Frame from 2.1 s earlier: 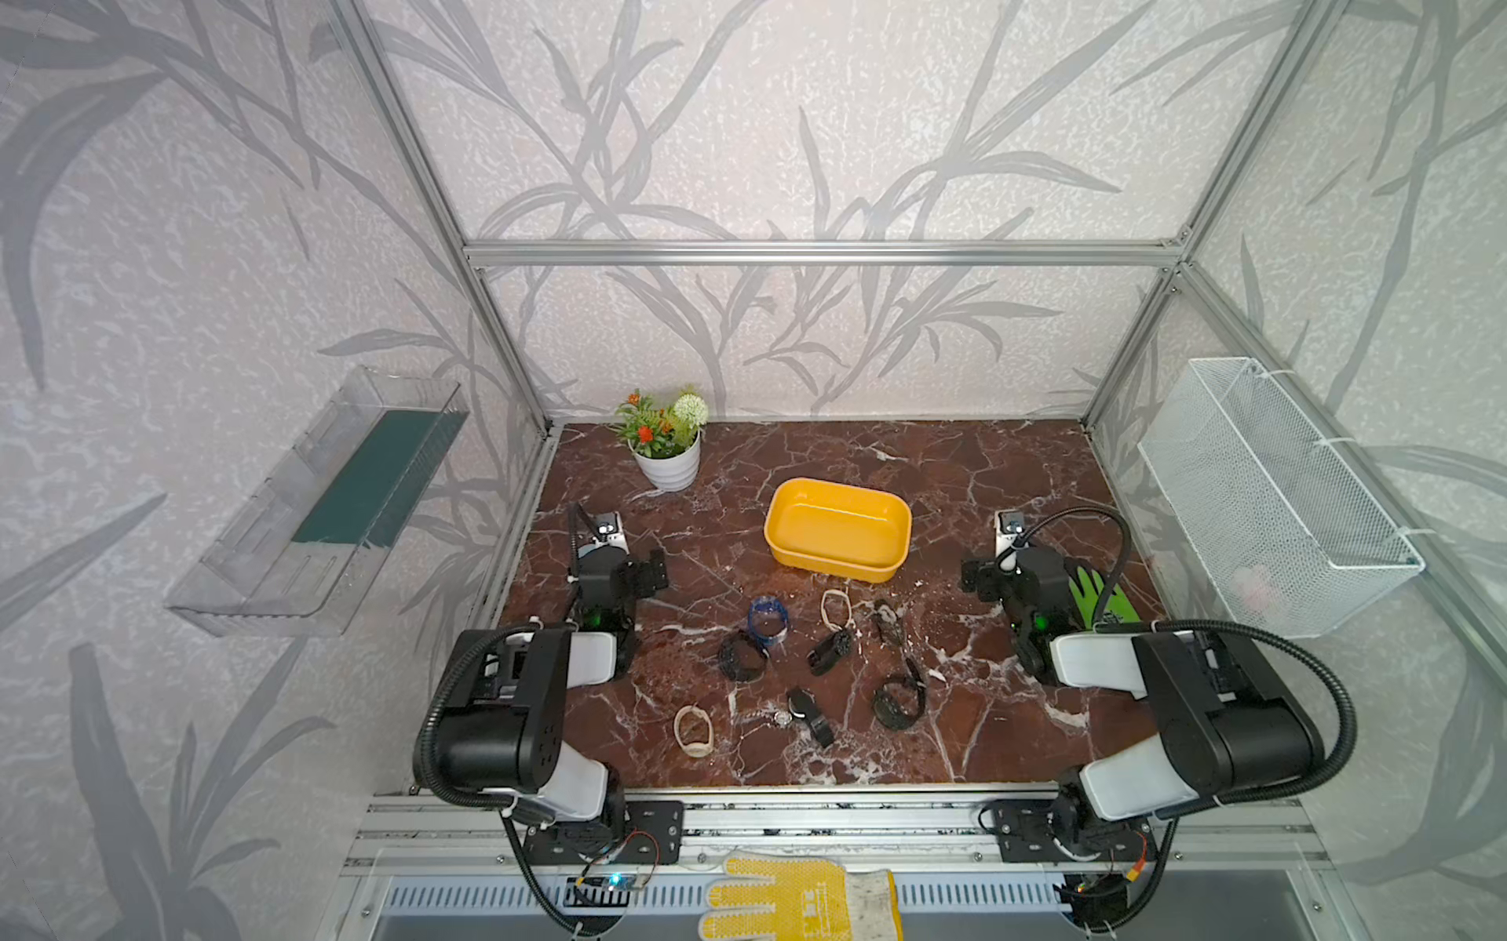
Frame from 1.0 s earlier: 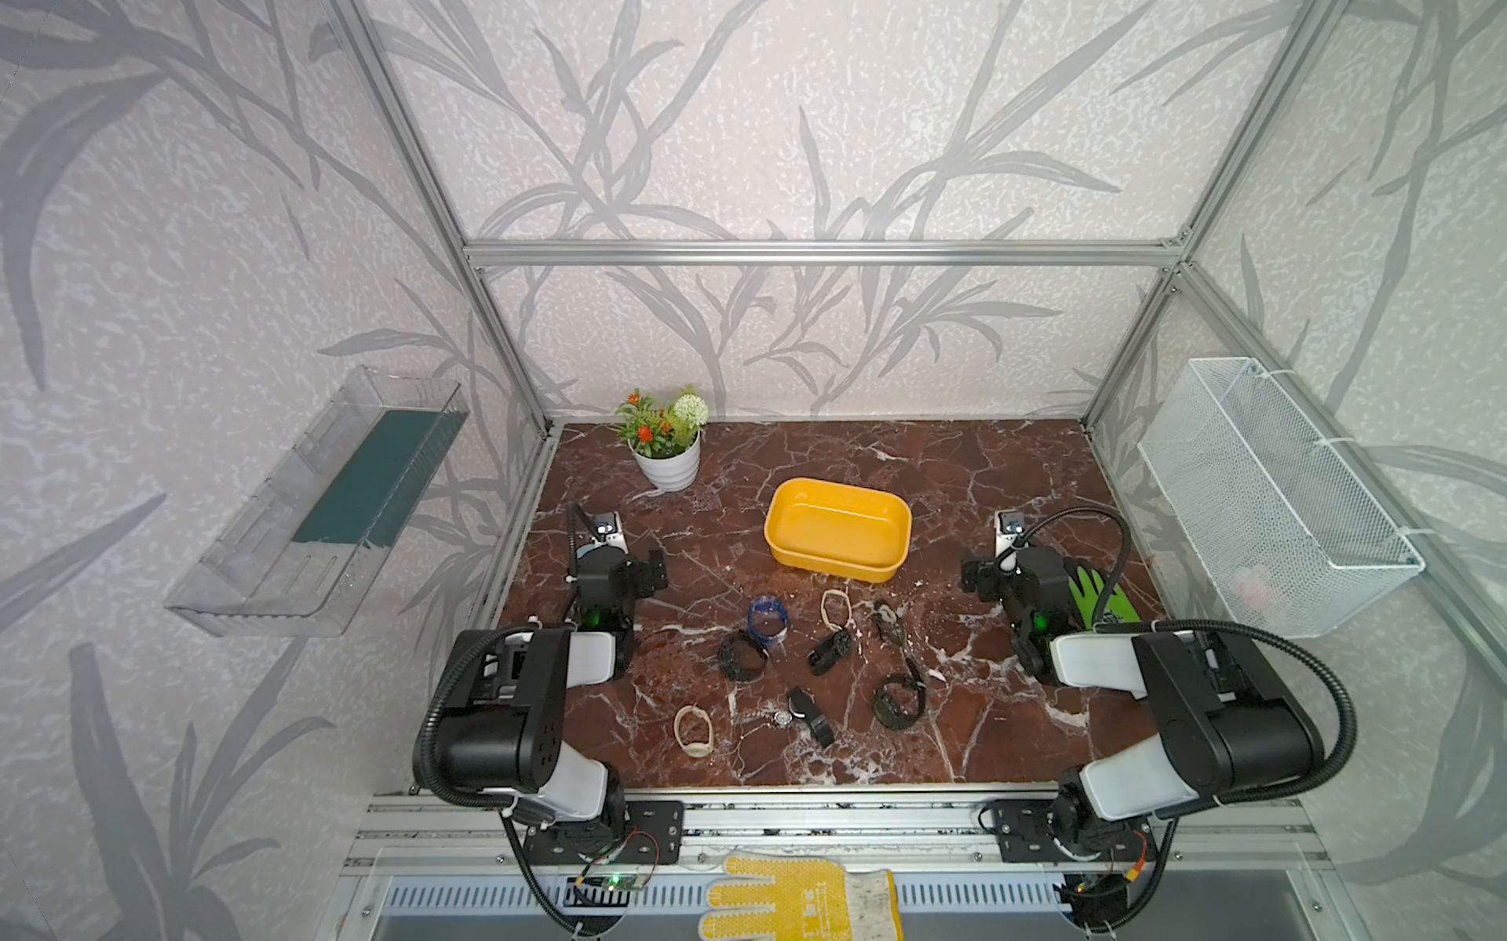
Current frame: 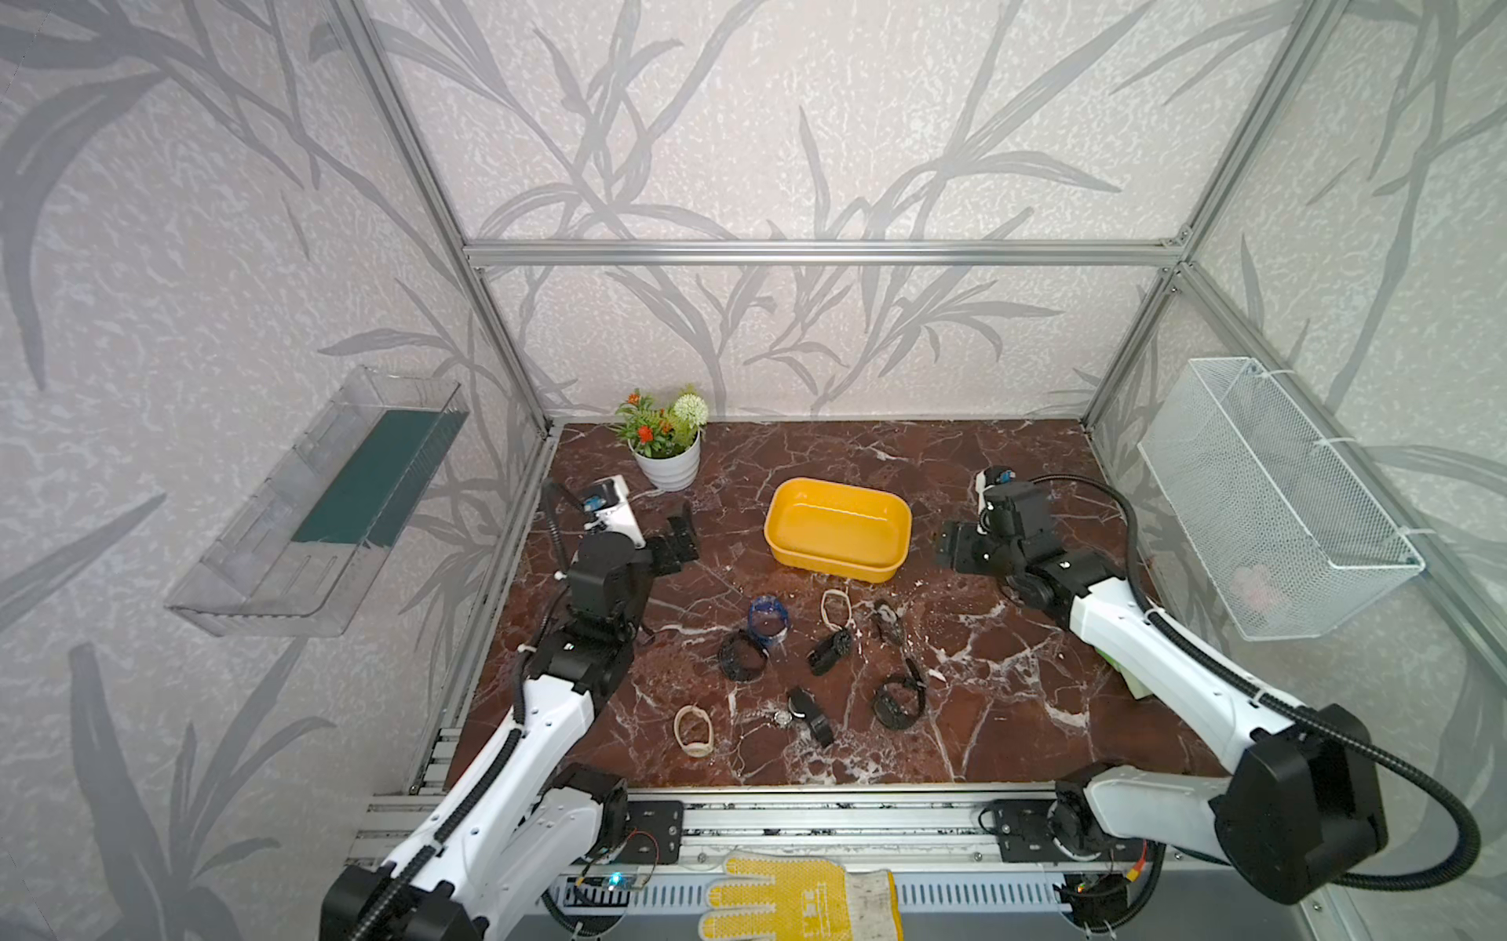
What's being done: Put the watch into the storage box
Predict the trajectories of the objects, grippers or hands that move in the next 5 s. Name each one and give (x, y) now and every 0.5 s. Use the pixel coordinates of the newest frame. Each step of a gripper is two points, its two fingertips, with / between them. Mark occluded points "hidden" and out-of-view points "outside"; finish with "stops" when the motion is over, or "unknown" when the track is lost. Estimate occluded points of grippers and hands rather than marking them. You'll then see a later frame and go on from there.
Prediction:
dark slim watch: (888, 621) (888, 621) (888, 621) (888, 621) (888, 620) (886, 603) (871, 531) (839, 516) (832, 521) stops
left gripper: (687, 510)/(695, 555) (786, 577)/(771, 620) (821, 610)/(796, 650) (834, 628)/(801, 666) (836, 631)/(803, 668) (840, 628)/(808, 665) (843, 594)/(816, 637) (831, 575)/(806, 622) (832, 582)/(808, 629) stops
right gripper: (947, 525)/(944, 567) (917, 577)/(918, 621) (891, 600)/(896, 639) (878, 605)/(885, 638) (881, 611)/(885, 633) (882, 601)/(884, 615) (871, 533)/(875, 547) (835, 513)/(840, 525) (827, 514)/(834, 526) (829, 520)/(837, 534) (833, 500)/(843, 532)

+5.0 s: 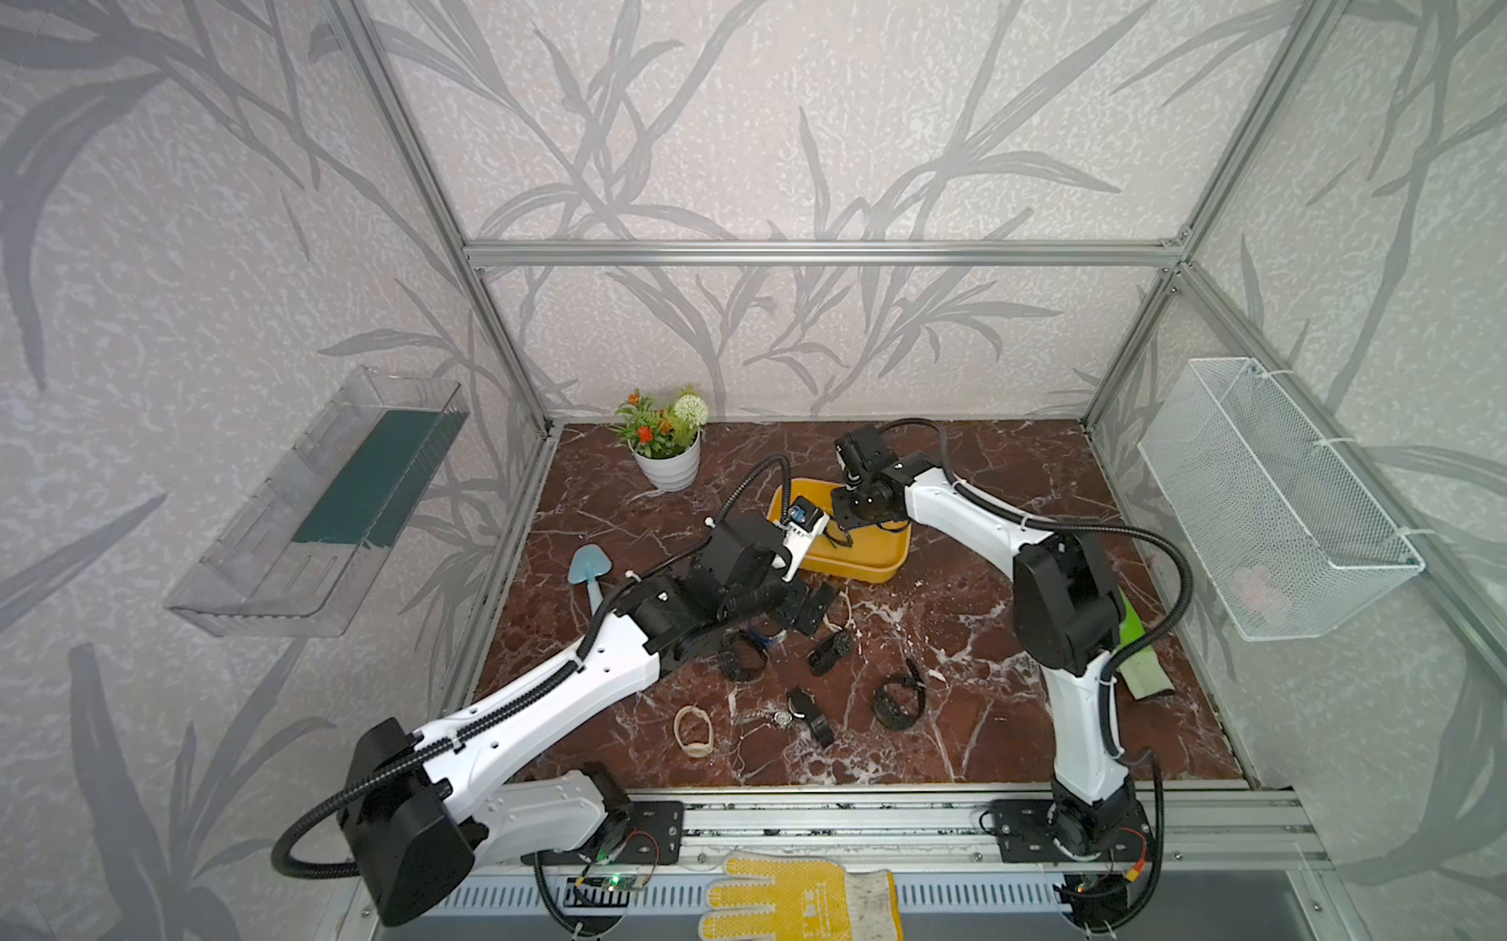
chunky black watch: (900, 696) (900, 696) (900, 696) (900, 696) (900, 696) (898, 698) (903, 692) (902, 663) (890, 603) (878, 544) (868, 525)
left gripper: (838, 590)/(812, 633) (852, 610)/(821, 649) (880, 645)/(837, 679) (888, 666)/(843, 697) (888, 668)/(843, 699) (886, 668)/(841, 699) (884, 667)/(839, 697) (879, 661)/(836, 691) (868, 650)/(830, 679) (857, 640)/(824, 666) (852, 635)/(822, 661)
right gripper: (834, 499)/(843, 532) (887, 535)/(892, 575) (922, 616)/(931, 659) (926, 664)/(933, 708) (916, 678)/(925, 718) (912, 685)/(918, 710) (914, 684)/(917, 701) (911, 657)/(913, 671) (897, 594)/(901, 608) (884, 531)/(888, 545) (873, 511)/(878, 525)

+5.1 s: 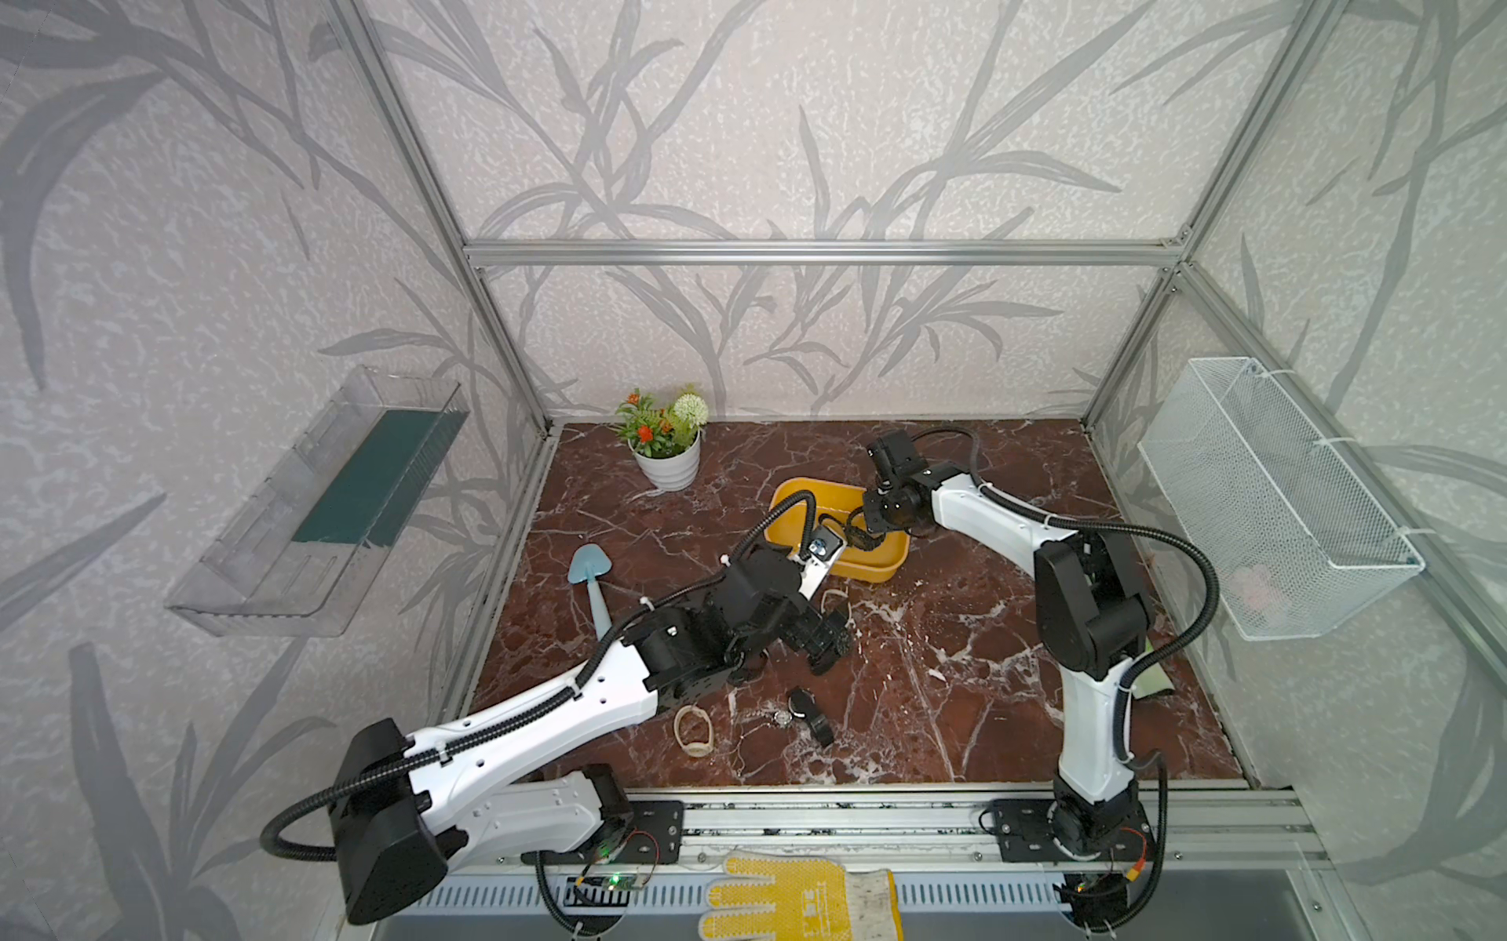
left gripper: (852, 635)/(822, 661) (852, 635)/(822, 661) (852, 635)/(822, 661) (850, 626)/(824, 659) (850, 626)/(824, 659) (850, 626)/(824, 659) (841, 615)/(818, 650) (814, 598)/(797, 636) (761, 592)/(751, 631) (768, 609)/(757, 643) (772, 614)/(760, 643)
right gripper: (871, 513)/(876, 527) (864, 520)/(869, 534) (867, 506)/(871, 520) (869, 513)/(874, 527) (864, 519)/(871, 539) (868, 508)/(875, 541) (878, 539)/(887, 579) (877, 606)/(892, 646) (836, 636)/(857, 676) (827, 640)/(849, 678) (825, 642)/(846, 679)

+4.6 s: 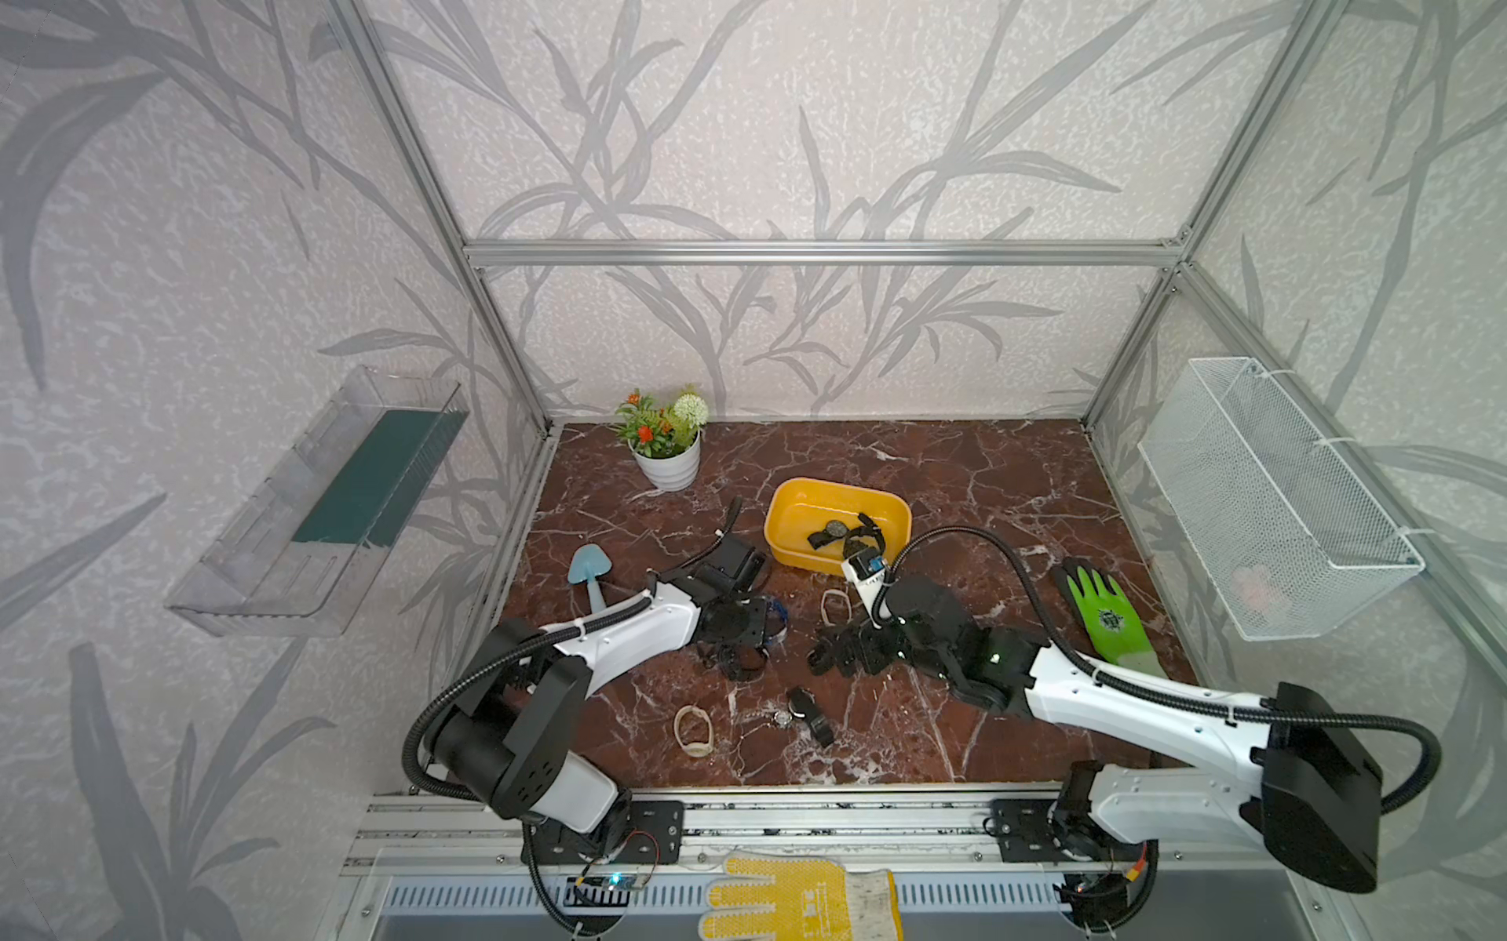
blue watch: (768, 619) (768, 619) (768, 619) (769, 608) (777, 574) (798, 532) (812, 510) (806, 516) stops
left gripper: (770, 612)/(758, 645) (772, 614)/(761, 642) (768, 619)/(763, 630) (768, 608)/(763, 620) (774, 572)/(770, 585) (798, 526)/(792, 539) (815, 503)/(808, 515) (808, 505)/(801, 519) (812, 486)/(805, 514) (804, 477)/(799, 518) (805, 525)/(797, 565)
right gripper: (826, 640)/(848, 678) (824, 642)/(845, 680) (824, 642)/(845, 680) (823, 638)/(844, 676) (823, 631)/(846, 670) (840, 618)/(860, 662) (855, 609)/(871, 656) stops

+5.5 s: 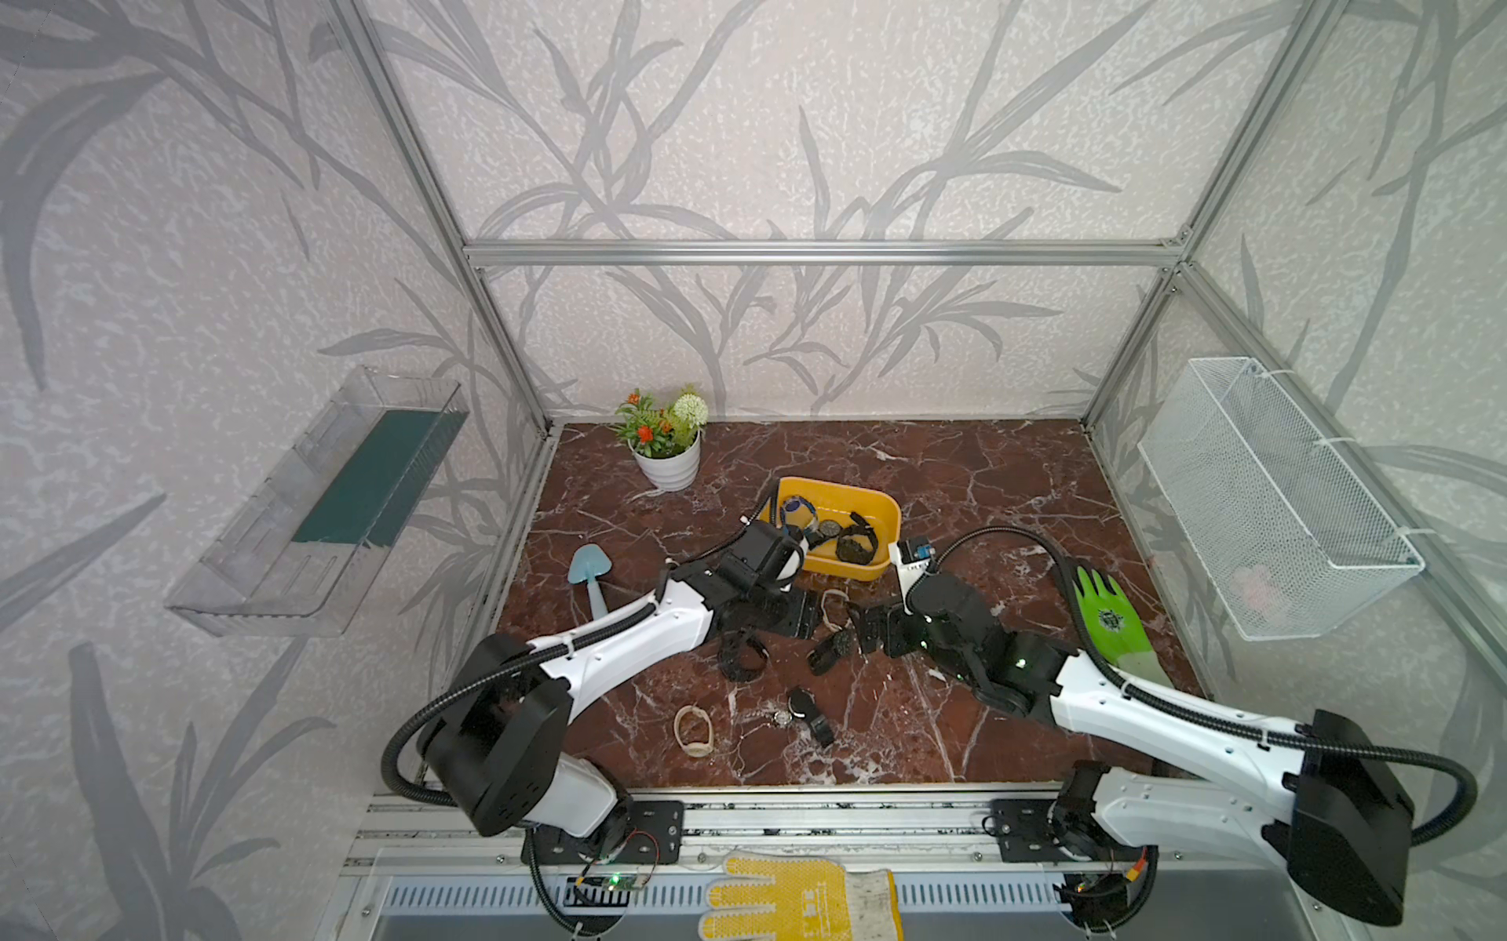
thin rose gold watch: (836, 609) (836, 609) (836, 609) (836, 609) (836, 609) (832, 610) (819, 603) (805, 577) (810, 539) (829, 527) (835, 525)
left gripper: (819, 600)/(808, 638) (834, 593)/(823, 629) (838, 593)/(826, 626) (840, 596)/(832, 621) (839, 602)/(834, 617) (836, 605)/(831, 616) (823, 595)/(818, 607) (808, 568)/(803, 579) (815, 529)/(810, 541) (834, 518)/(829, 529) (841, 514)/(833, 531)

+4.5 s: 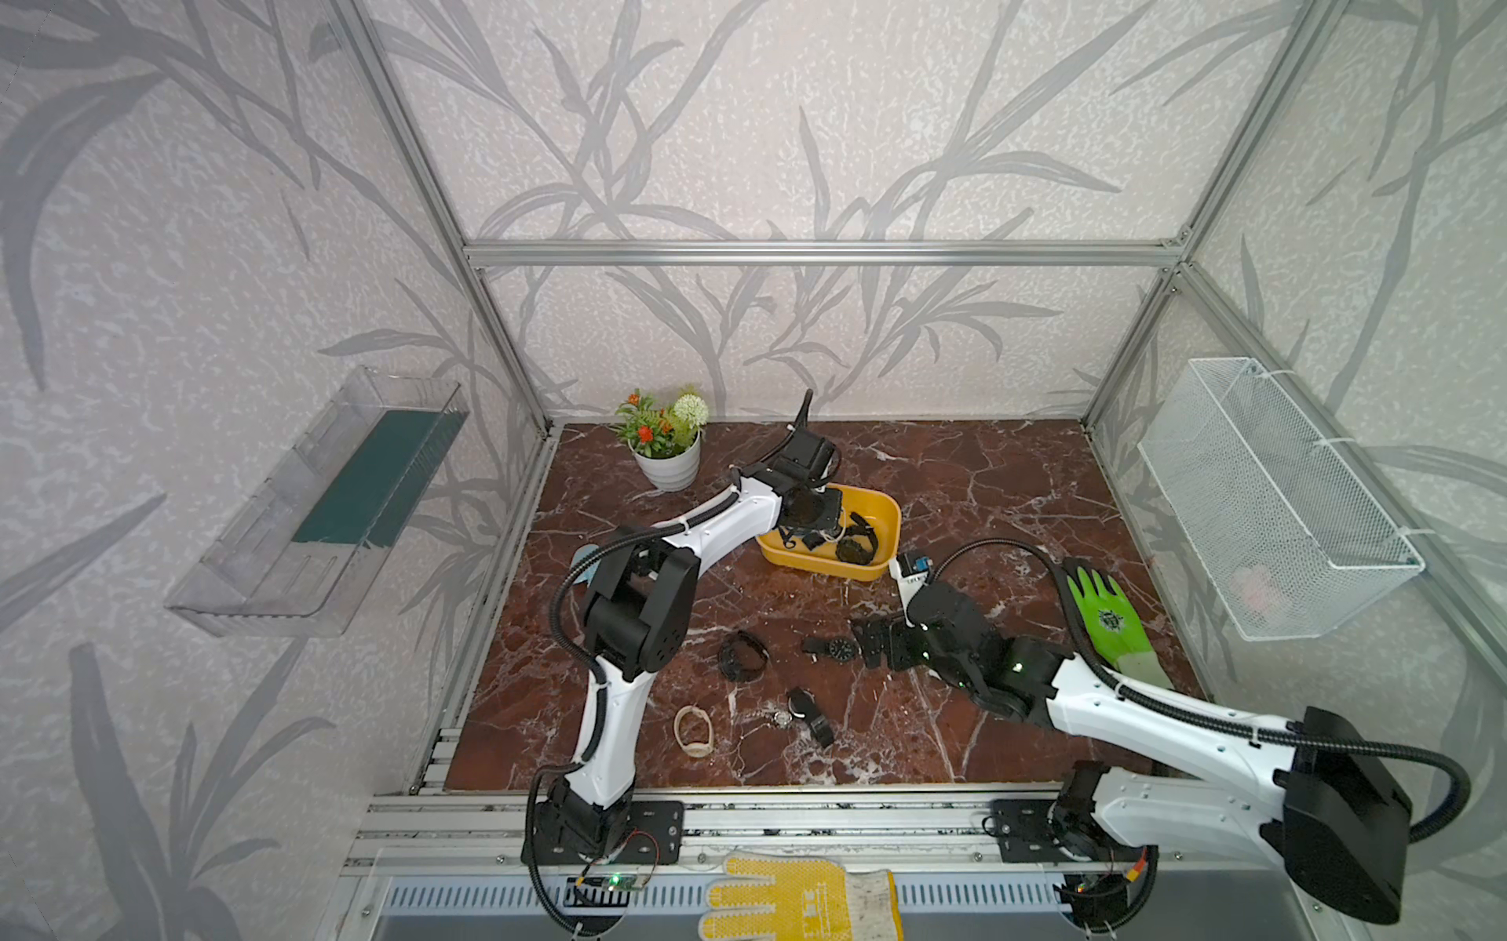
black strap watch: (826, 647) (826, 647) (826, 647) (826, 647) (826, 647) (826, 647) (826, 647) (826, 647) (826, 647) (829, 644) (823, 612)
left gripper: (834, 518)/(829, 529) (841, 514)/(833, 531) (842, 503)/(832, 533) (832, 505)/(822, 548) (798, 550)/(789, 595) (787, 606)/(769, 648) (771, 647)/(753, 694) (765, 666)/(749, 715) (768, 666)/(751, 715) stops
right gripper: (852, 621)/(867, 668) (856, 619)/(869, 666) (859, 616)/(872, 663) (864, 612)/(878, 659) (853, 618)/(870, 663) (835, 634)/(858, 672) (821, 643)/(846, 676) (810, 648)/(837, 678) (808, 648)/(830, 671) (814, 644)/(826, 659) (811, 614)/(822, 627)

